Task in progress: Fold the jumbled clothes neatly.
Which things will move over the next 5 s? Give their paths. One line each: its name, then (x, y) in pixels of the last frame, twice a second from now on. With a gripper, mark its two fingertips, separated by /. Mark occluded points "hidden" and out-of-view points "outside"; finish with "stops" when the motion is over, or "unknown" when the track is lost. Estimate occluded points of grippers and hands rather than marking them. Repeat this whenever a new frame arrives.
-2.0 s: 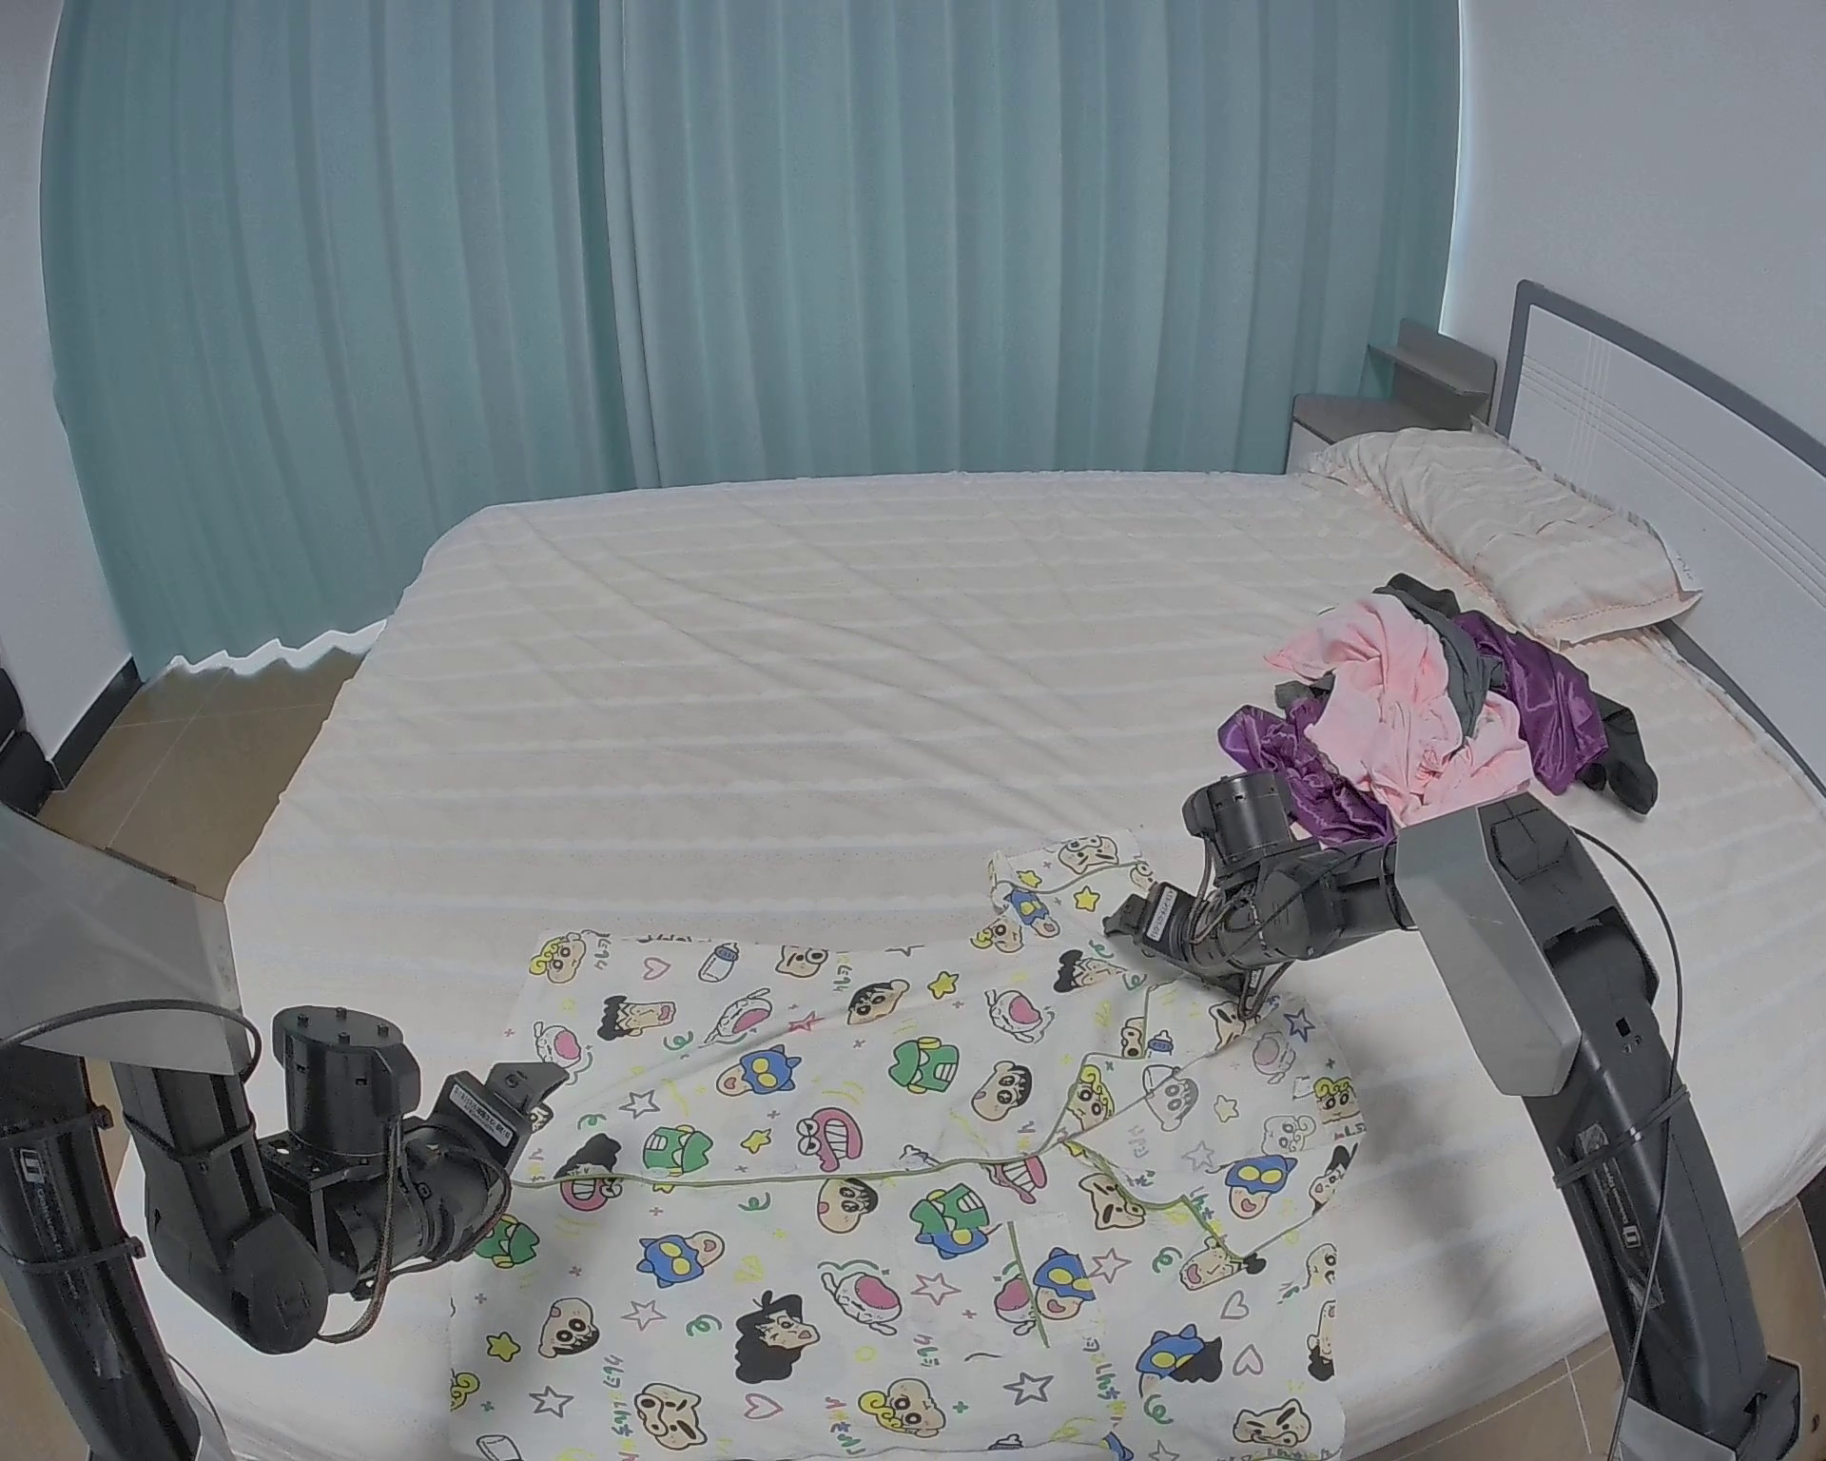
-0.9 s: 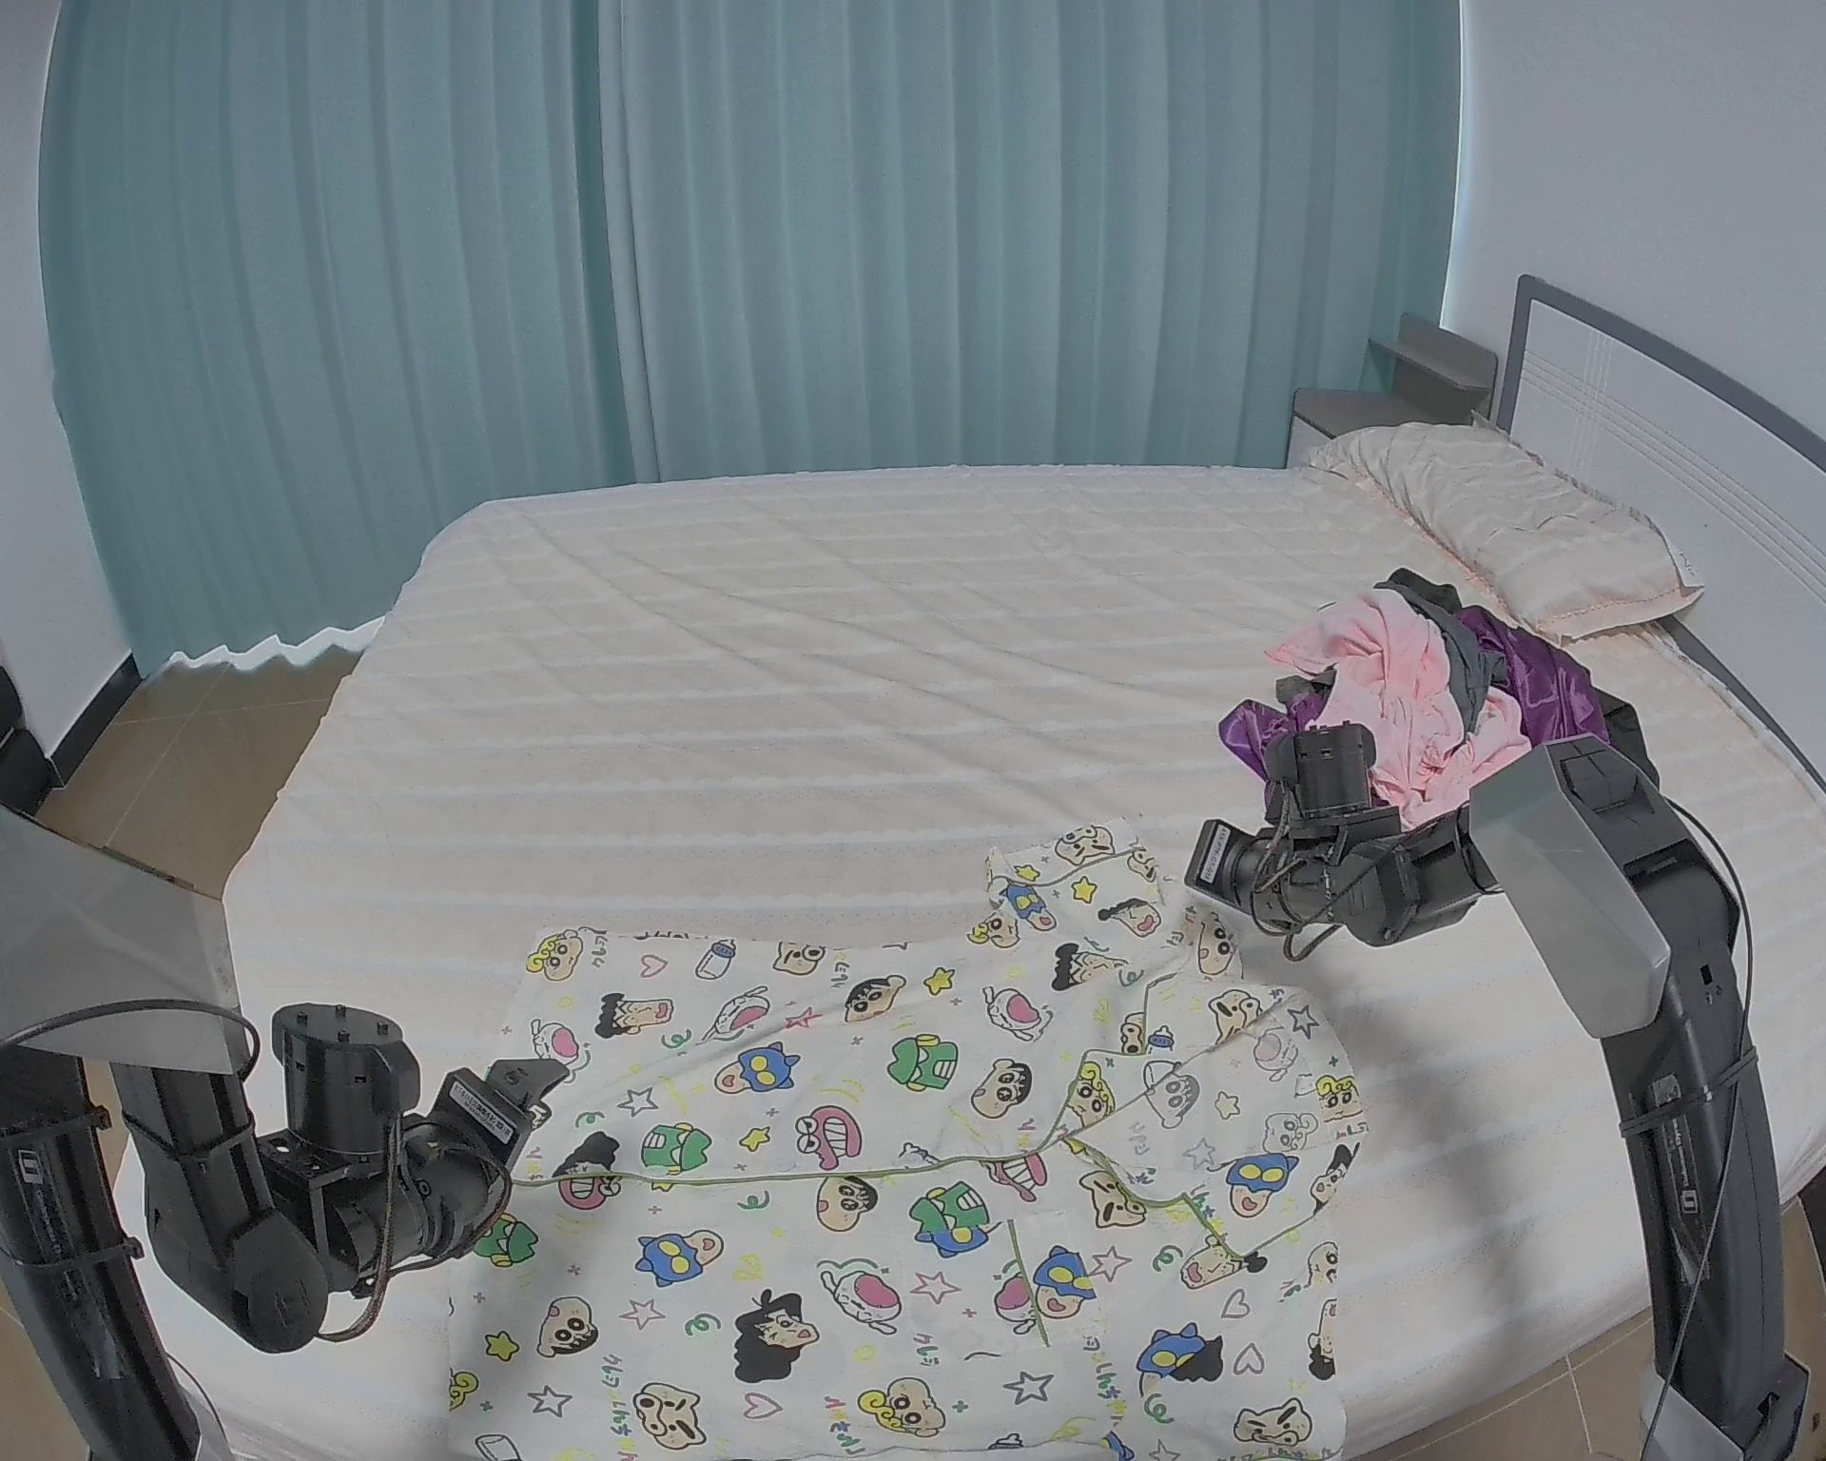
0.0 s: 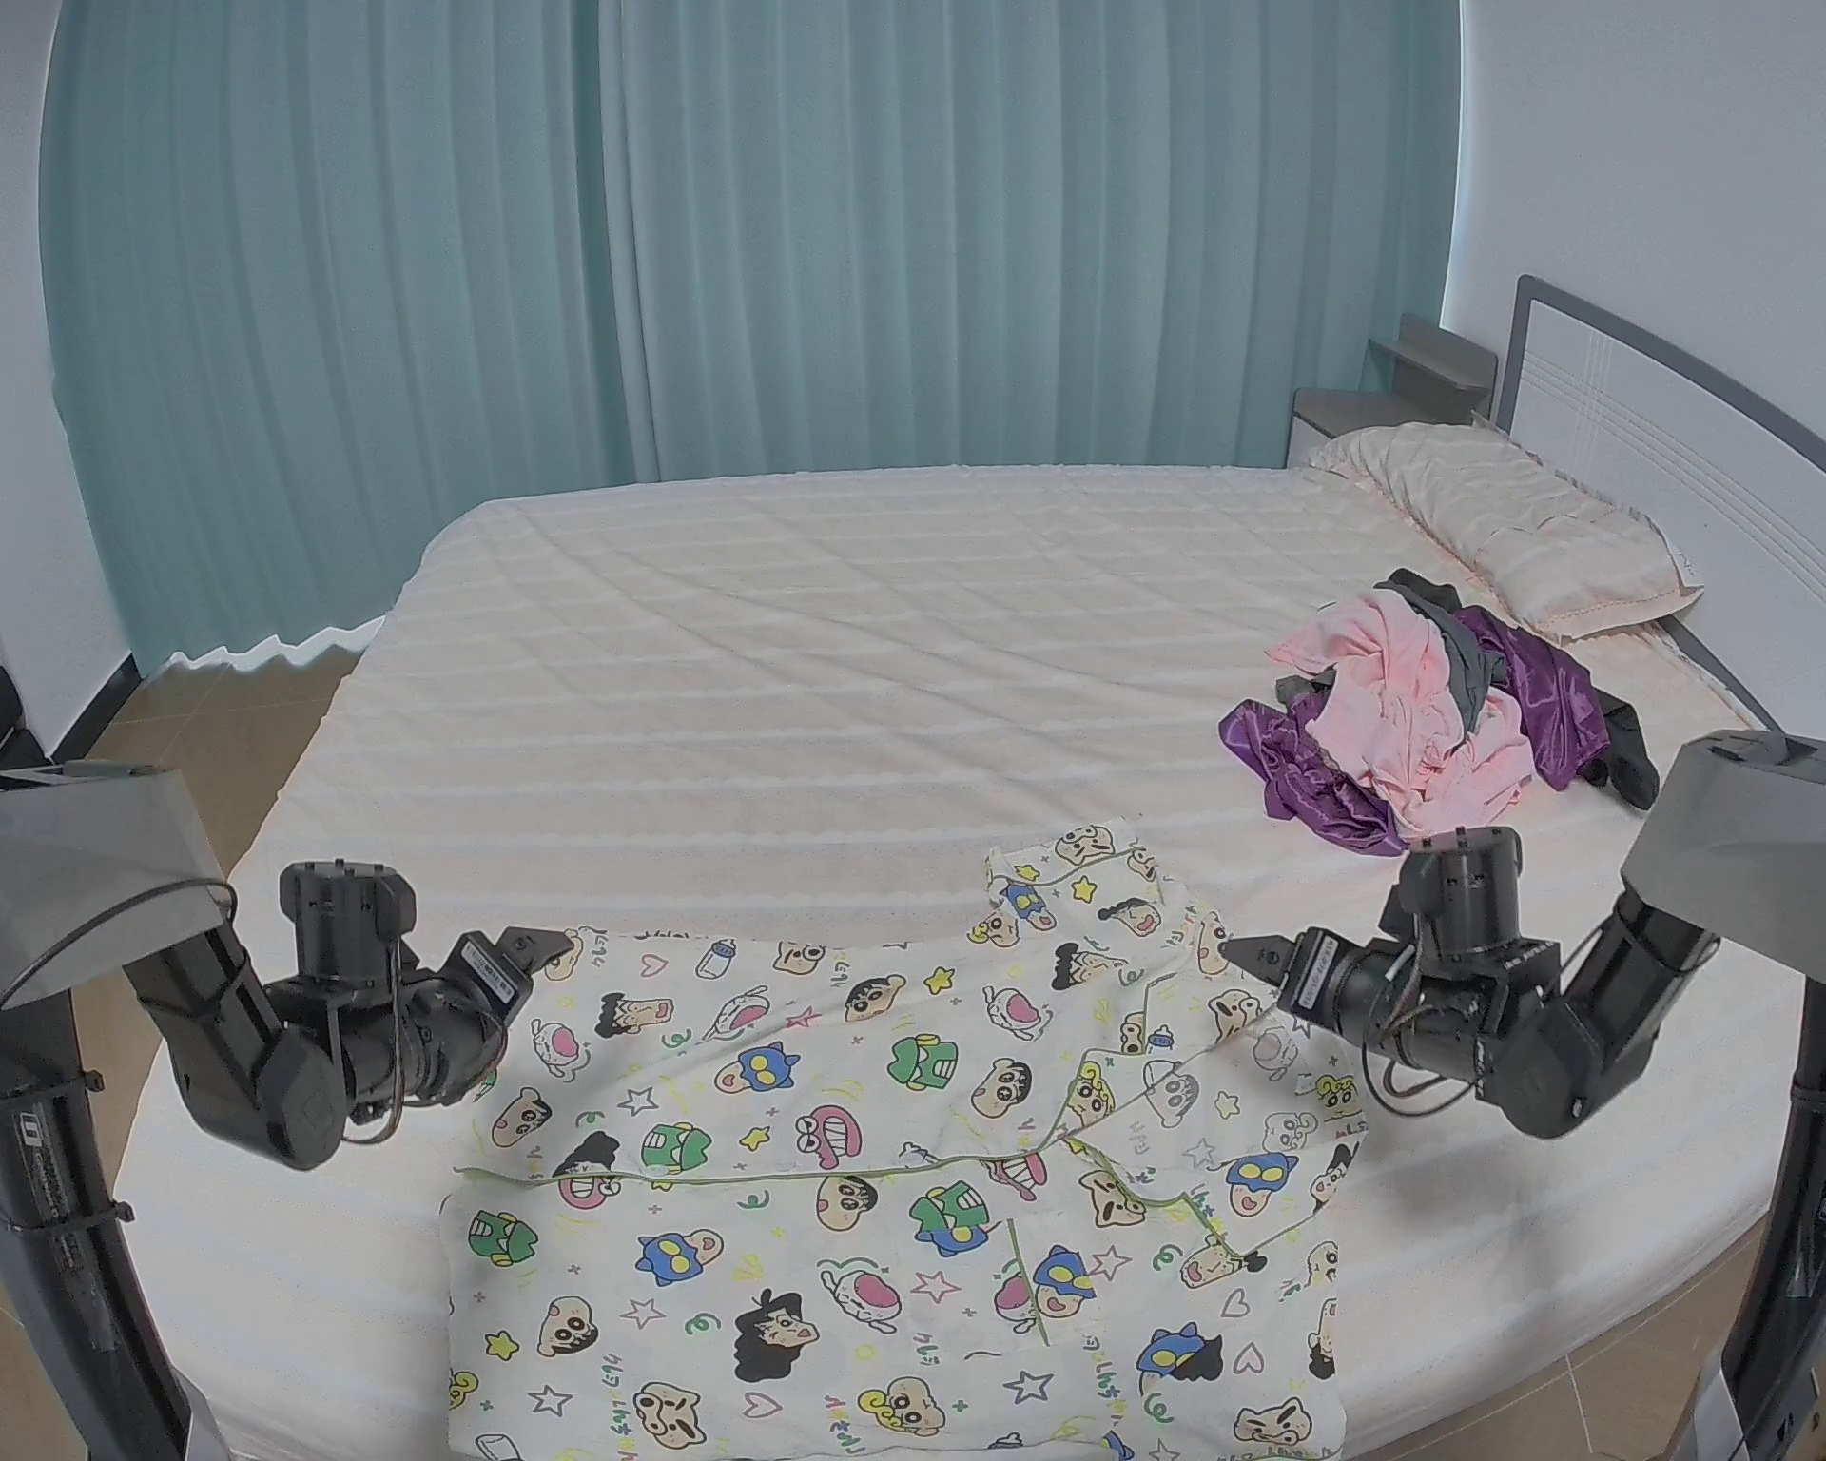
white cartoon-print pajama shirt: (910, 1187) (910, 1187) (910, 1187) (910, 1187) (910, 1187) (909, 1186) (906, 1183) (904, 1181) (905, 1177) (907, 1154) (910, 1073)
robot's left gripper: (499, 1037)/(563, 943) (476, 987)/(553, 927) (486, 1017)/(570, 972) (487, 1036)/(573, 993) (517, 1023)/(541, 1012) (492, 997)/(495, 996) (476, 1000)/(479, 998) (459, 997)/(489, 978) (405, 1043)/(477, 973) (412, 1206)/(478, 1118) (436, 1255)/(498, 1165)
robot's right gripper: (1233, 951)/(1330, 998) (1267, 994)/(1358, 1049) (1242, 1001)/(1336, 1051) (1238, 1003)/(1333, 1053) (1234, 1005)/(1329, 1055) (1237, 1002)/(1332, 1053) (1237, 1001)/(1331, 1053) (1237, 1003)/(1331, 1054) (1260, 995)/(1354, 1045) (1307, 1071)/(1397, 1116) (1294, 1129)/(1387, 1170)

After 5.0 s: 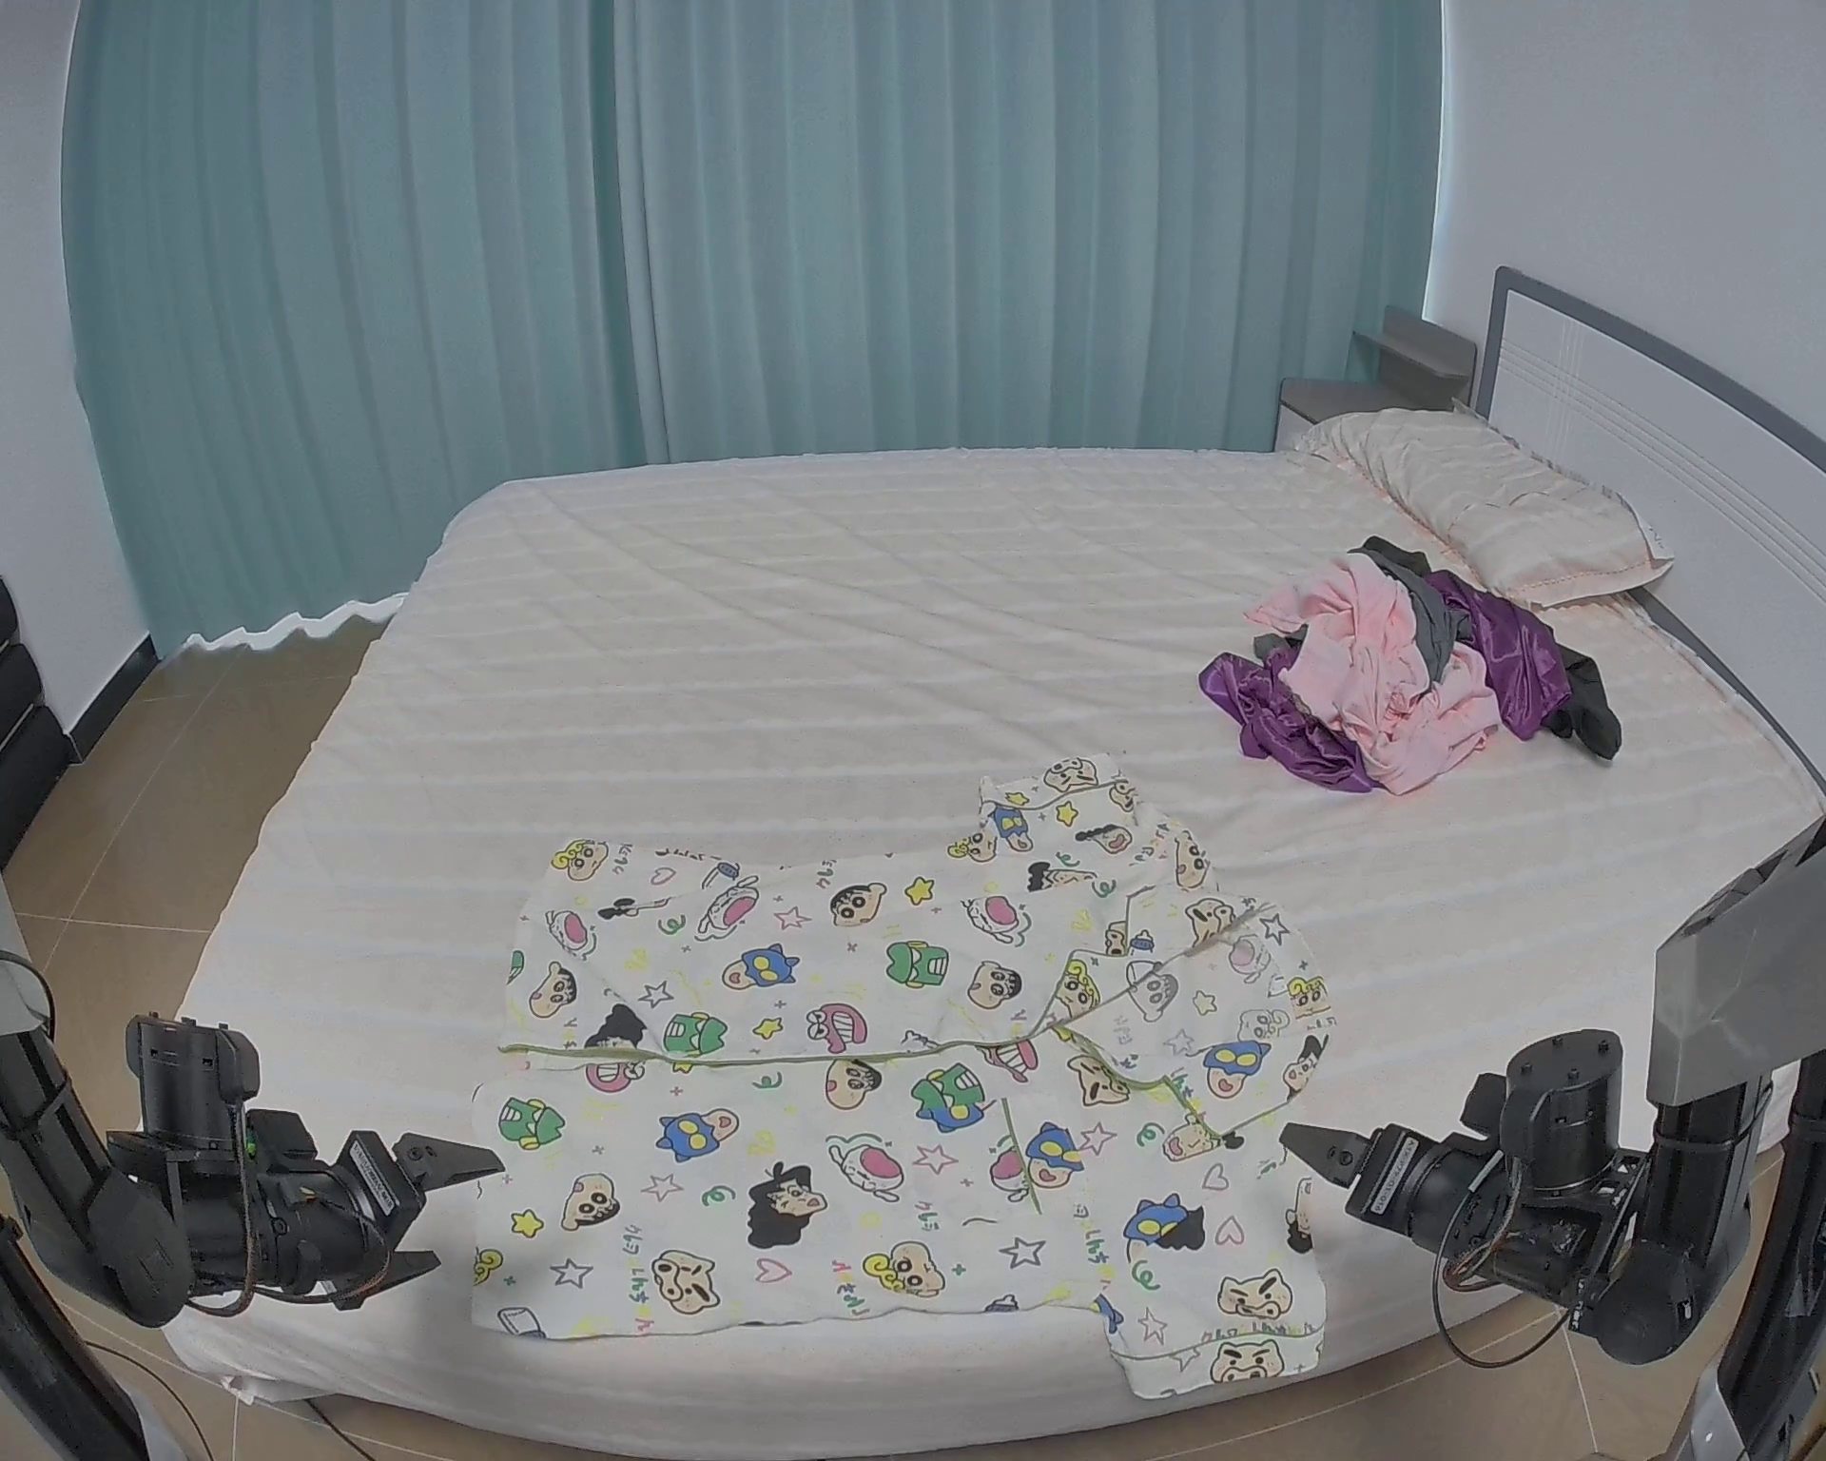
white cartoon-print pajama shirt: (910, 1073) (913, 1002) (913, 996) (913, 996) (913, 996) (913, 994) (913, 993) (914, 992) (916, 985) stops
robot's left gripper: (436, 1255)/(498, 1165) (422, 1261)/(492, 1175) (460, 1247)/(547, 1170) (510, 1256)/(616, 1199) (521, 1227)/(621, 1172) (526, 1171)/(530, 1168) (521, 1139)/(525, 1135) (524, 1147)/(527, 1143) (524, 1114)/(527, 1110) stops
robot's right gripper: (1294, 1129)/(1387, 1170) (1290, 1158)/(1386, 1200) (1288, 1148)/(1382, 1192) (1287, 1143)/(1380, 1188) (1287, 1143)/(1381, 1188) (1278, 1153)/(1375, 1192) (1221, 1134)/(1324, 1152) (1210, 1135)/(1270, 1145) (1265, 1044)/(1268, 1045) (1253, 1011)/(1323, 1036) (1304, 1047)/(1392, 1061)

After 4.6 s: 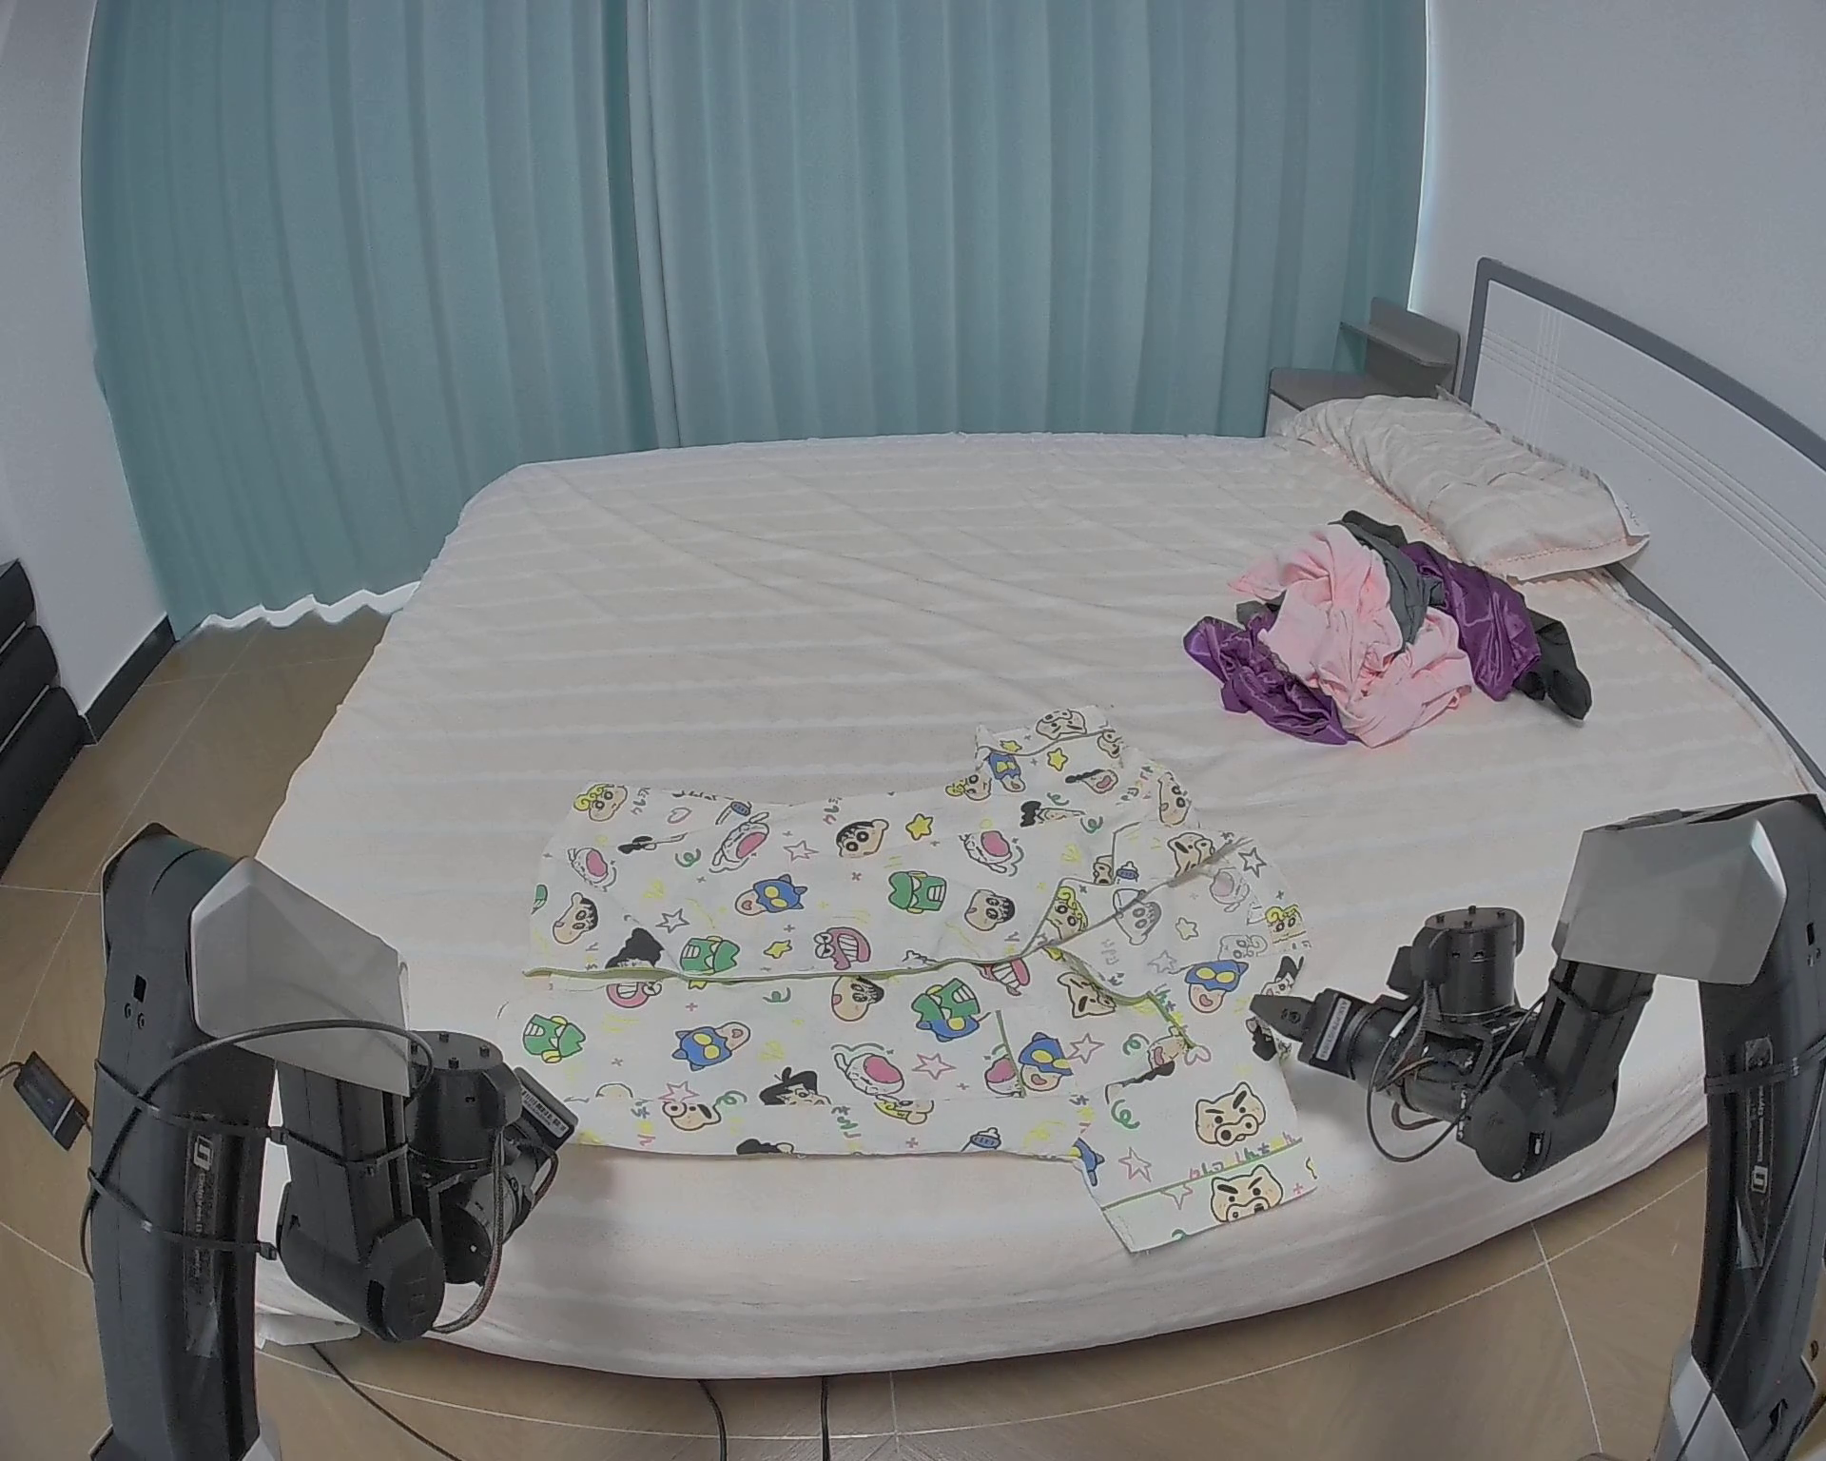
white cartoon-print pajama shirt: (916, 976) (916, 976) (916, 976) (916, 976) (916, 976) (919, 989) (923, 1006) (926, 1023) (927, 1052) (925, 1086) (924, 1091)
robot's left gripper: (523, 1103)/(527, 1099) (525, 1108)/(528, 1104) (526, 1110)/(529, 1107) (526, 1110)/(530, 1107) (526, 1111)/(529, 1108) (518, 1135)/(522, 1131) (519, 1184)/(523, 1182) (501, 1221)/(506, 1219) (483, 1250)/(489, 1249) (467, 1325)/(473, 1325) (473, 1295)/(479, 1295)
robot's right gripper: (1263, 1000)/(1349, 1032) (1295, 1064)/(1383, 1067) (1221, 1168)/(1311, 1148) (1214, 1194)/(1301, 1170) (1257, 1156)/(1262, 1155) (1309, 1206)/(1314, 1205) (1337, 1240)/(1342, 1238) (1348, 1291)/(1353, 1289) (1363, 1299)/(1368, 1297) (1373, 1357)/(1378, 1354) (1353, 1288)/(1358, 1286)

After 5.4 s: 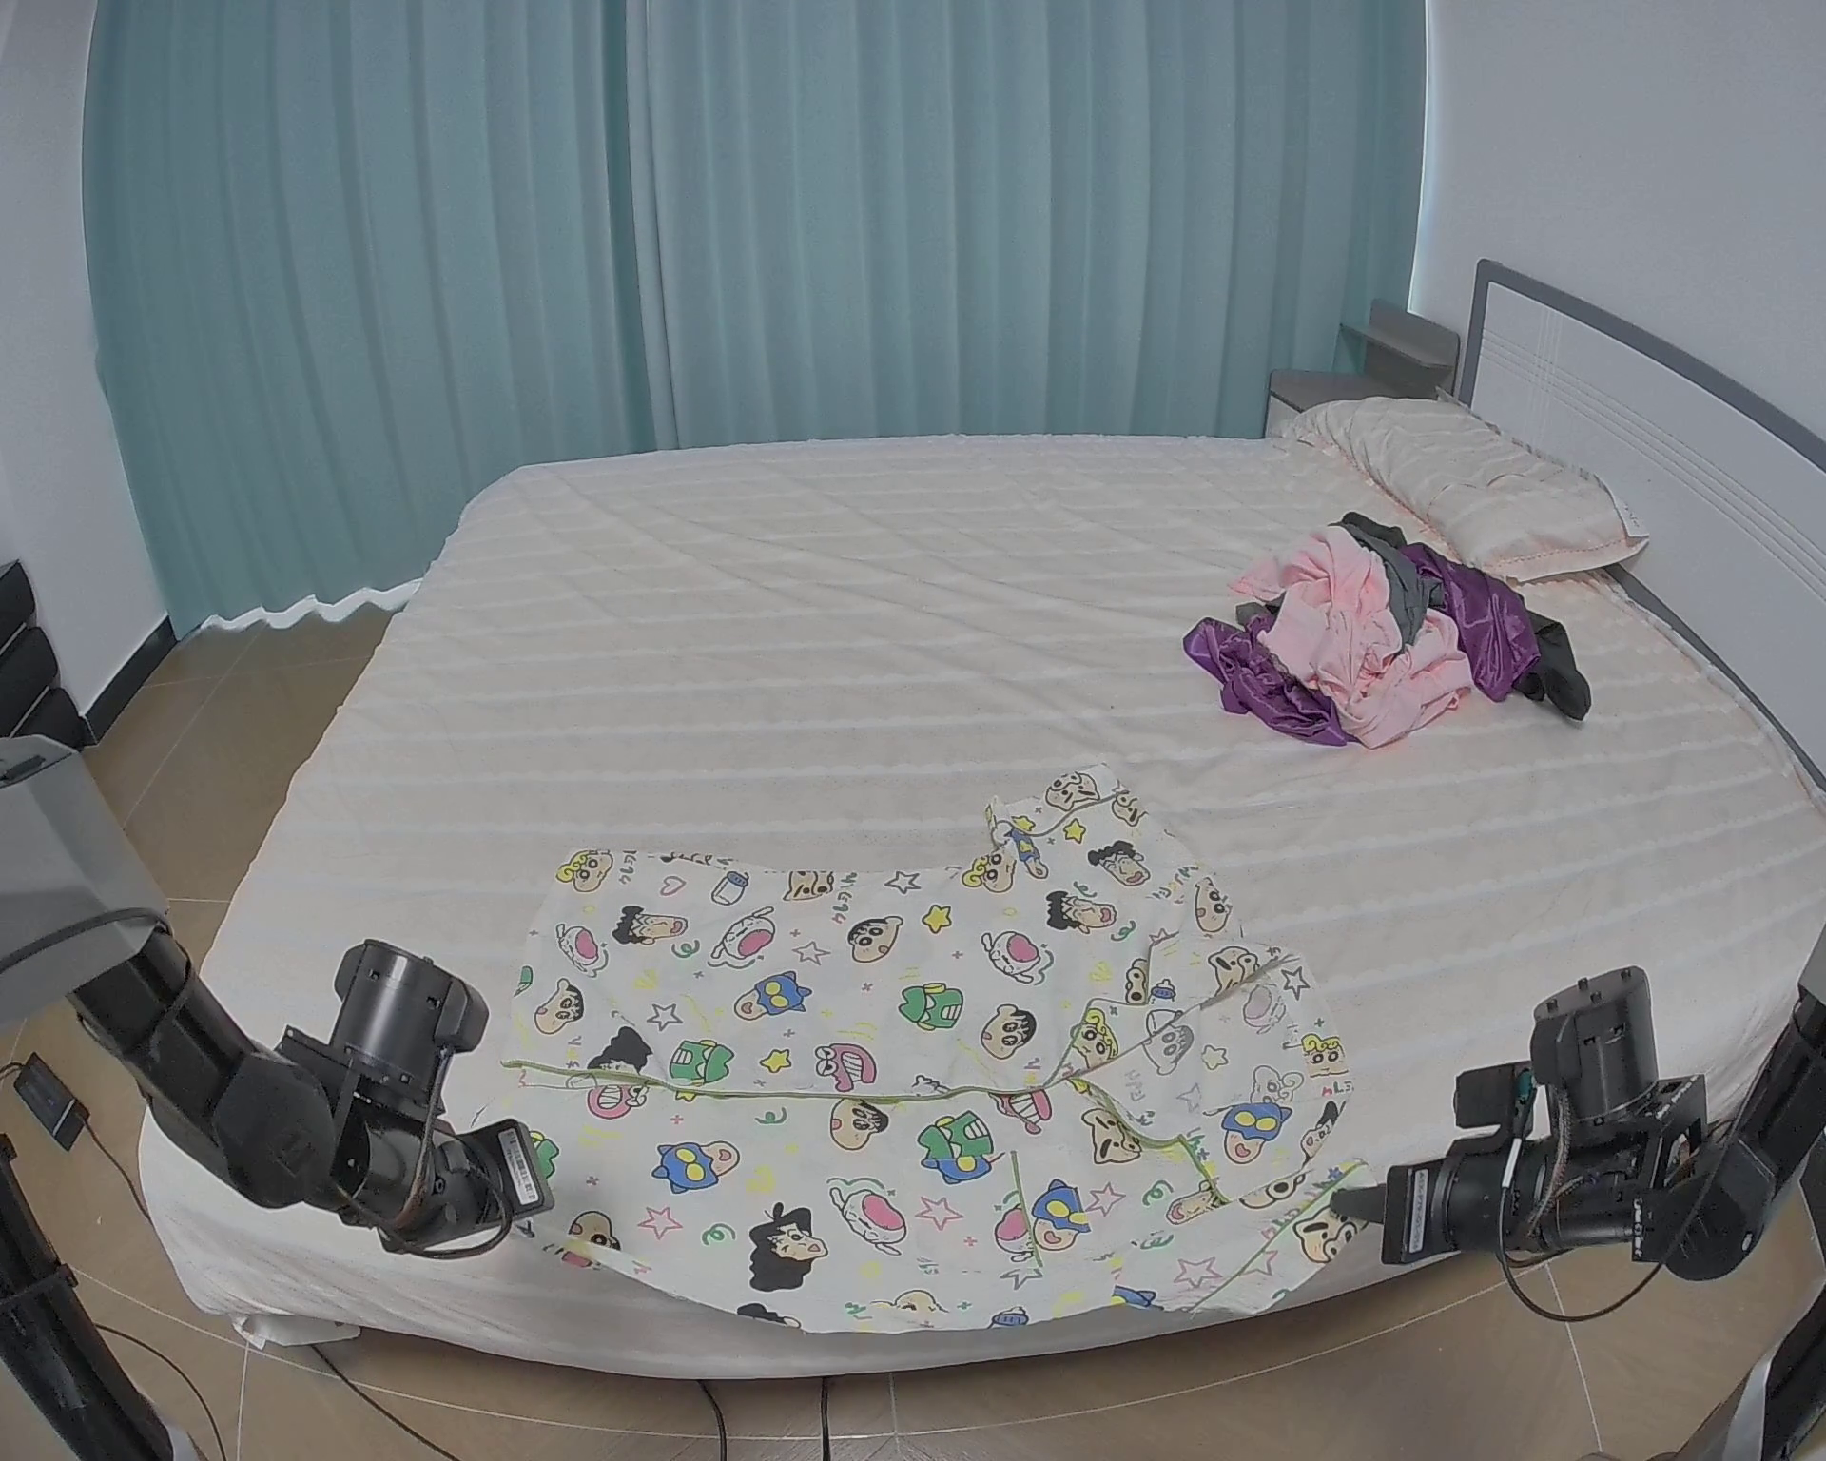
white cartoon-print pajama shirt: (922, 1081) (919, 1048) (916, 1028) stops
robot's left gripper: (512, 1203)/(517, 1201) (528, 1125)/(533, 1122) (517, 1061)/(521, 1056) (516, 1051)/(519, 1047) (523, 1035)/(527, 1031) (482, 1087)/(561, 1002) (474, 1146)/(536, 1038) stops
robot's right gripper: (1336, 1197)/(1342, 1196) (1329, 1097)/(1334, 1098) (1302, 1043)/(1307, 1043) (1274, 1009)/(1279, 1010) (1256, 1000)/(1262, 1001) (1227, 960)/(1319, 1013) (1192, 948)/(1266, 1041) (1185, 976)/(1264, 1058) (1193, 968)/(1270, 1050) (1244, 1013)/(1249, 1018) (1261, 1010)/(1265, 1014)

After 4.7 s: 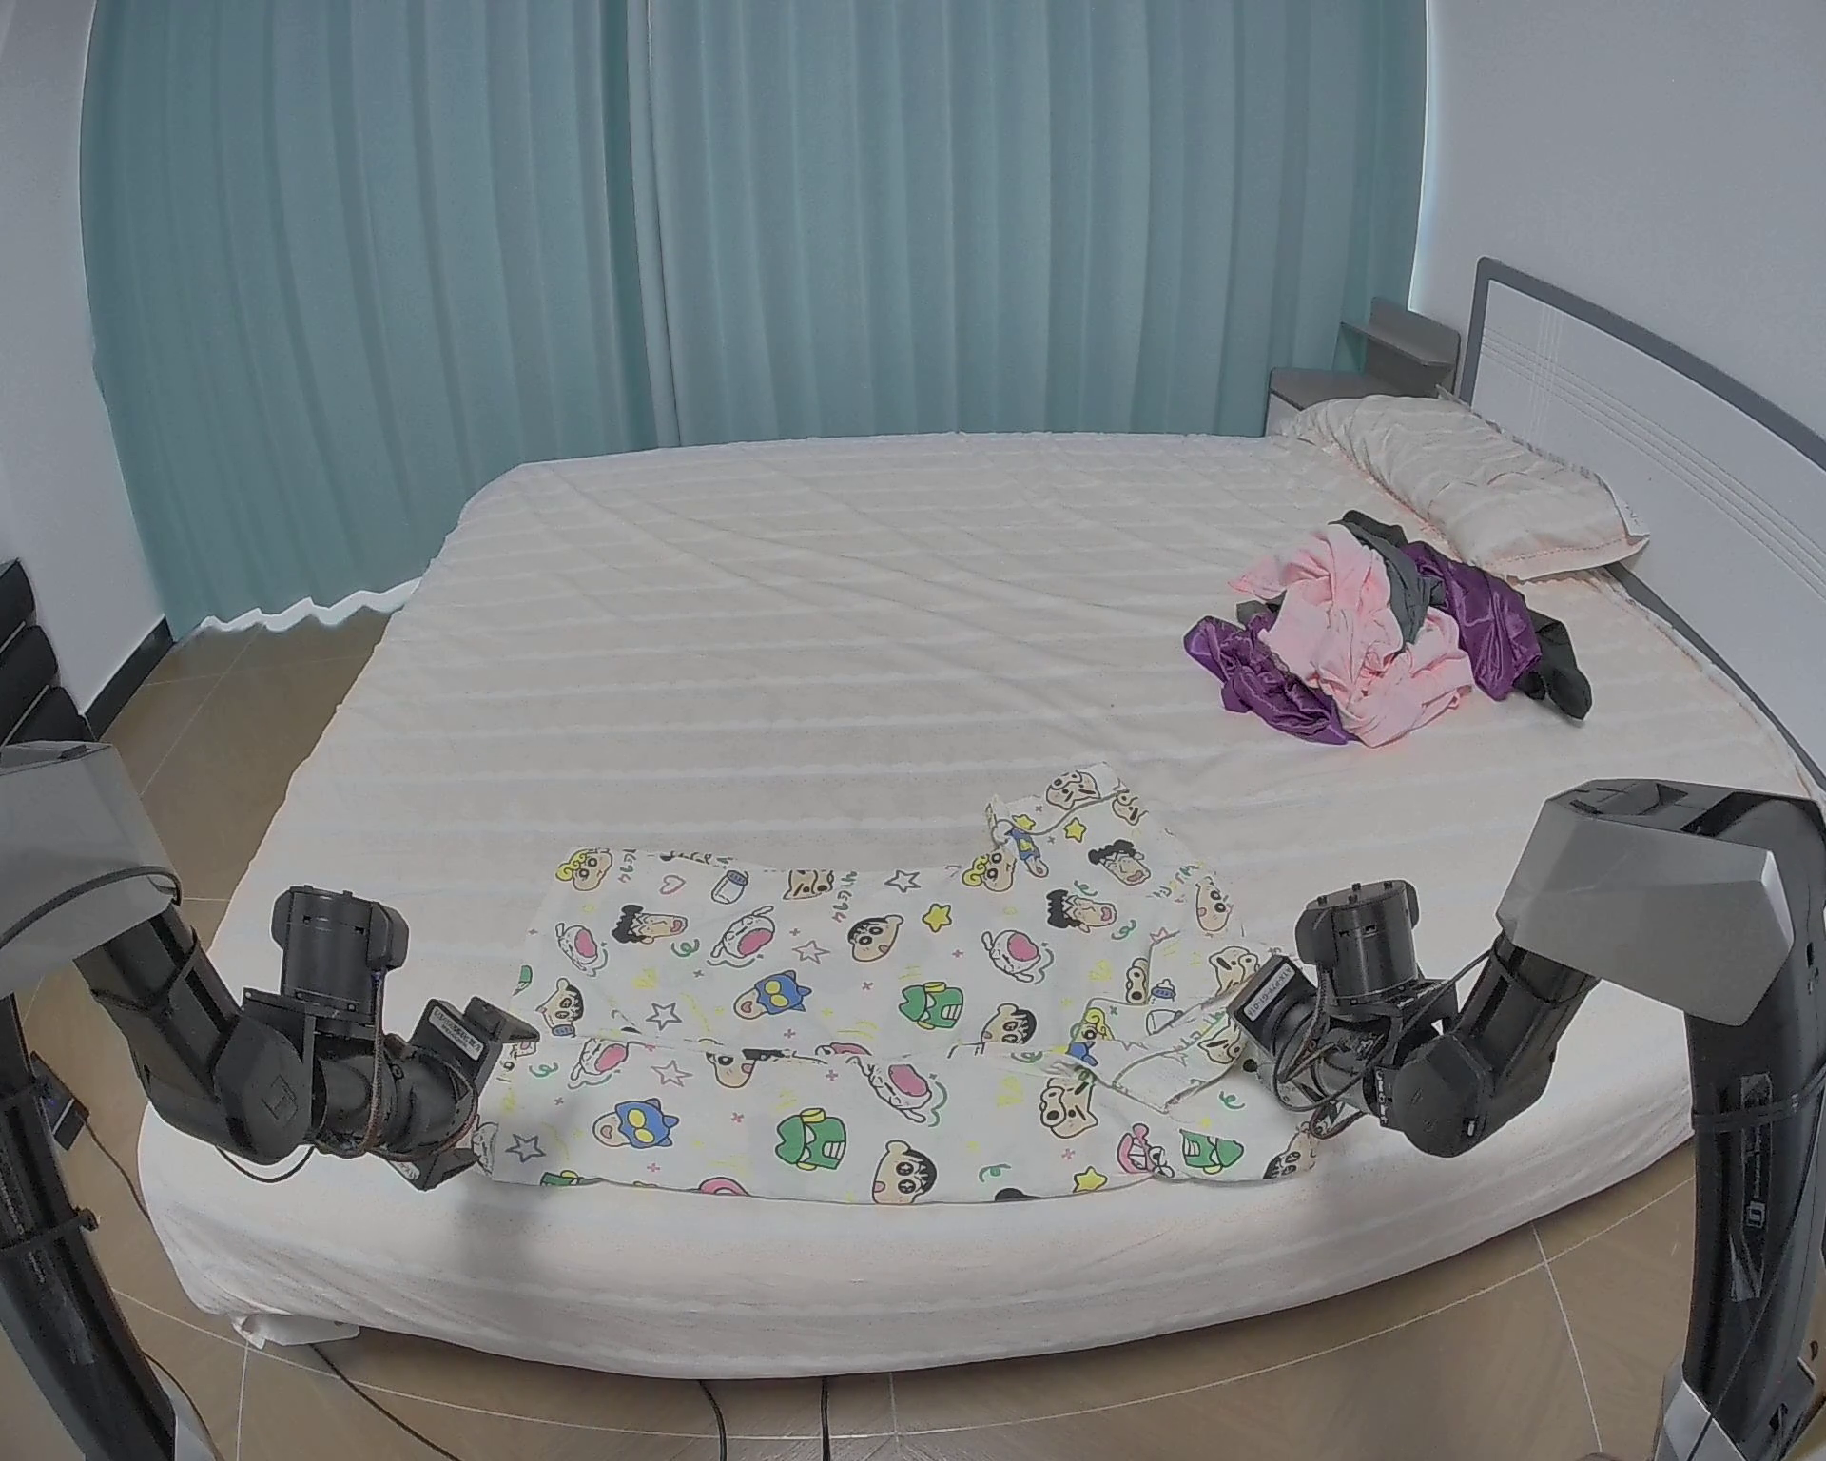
robot's right gripper: (1254, 1013)/(1258, 1017) (1255, 1016)/(1259, 1020) (1252, 1056)/(1257, 1059) (1241, 1097)/(1256, 1106) (1192, 1086)/(1310, 1144) (1155, 1088)/(1255, 1167) (1170, 1071)/(1261, 1153) (1228, 1115)/(1235, 1121) (1235, 1140)/(1241, 1144) (1235, 1161)/(1242, 1165) (1175, 1152)/(1289, 1213)

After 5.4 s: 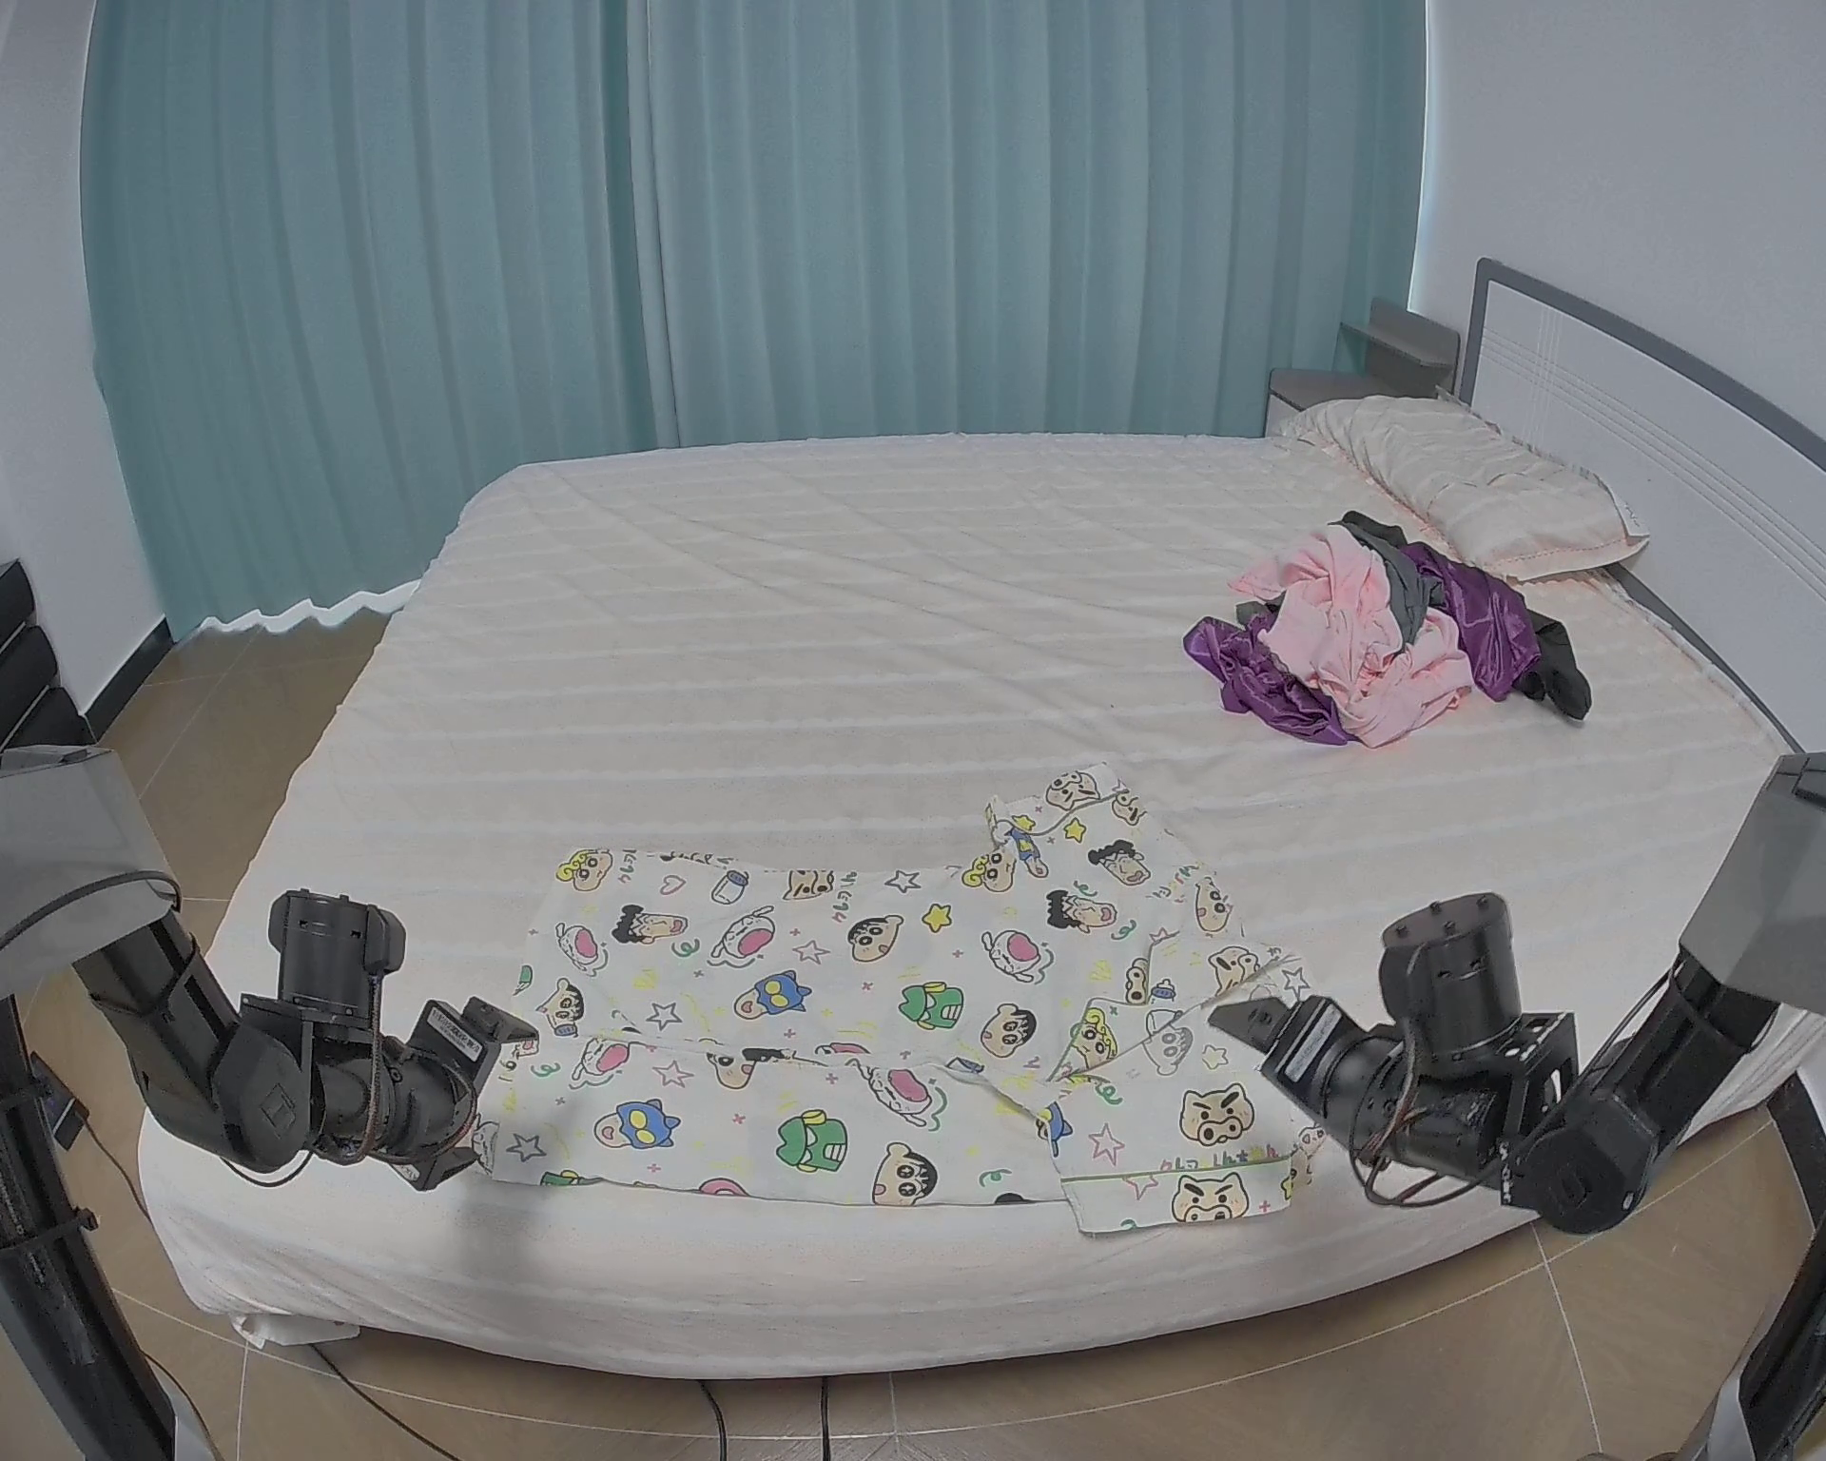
white cartoon-print pajama shirt: (916, 1022) (919, 1081) (919, 1099) stops
robot's left gripper: (475, 1149)/(531, 1036) (474, 1147)/(530, 1035) (475, 1152)/(531, 1040) (475, 1154)/(531, 1042) (475, 1154)/(531, 1042) (476, 1154)/(532, 1042) (477, 1153)/(532, 1041) (455, 1146)/(527, 1051) (461, 1151)/(563, 1132) (472, 1142)/(572, 1149) (501, 1167)/(561, 1173)
robot's right gripper: (1223, 1014)/(1315, 1099) (1239, 1031)/(1333, 1106) (1247, 1142)/(1346, 1144) (1264, 1246)/(1339, 1209) (1242, 1233)/(1313, 1193) (1274, 1203)/(1277, 1201) (1279, 1115)/(1282, 1114) (1278, 1104)/(1281, 1102) (1269, 1132)/(1272, 1130) stops

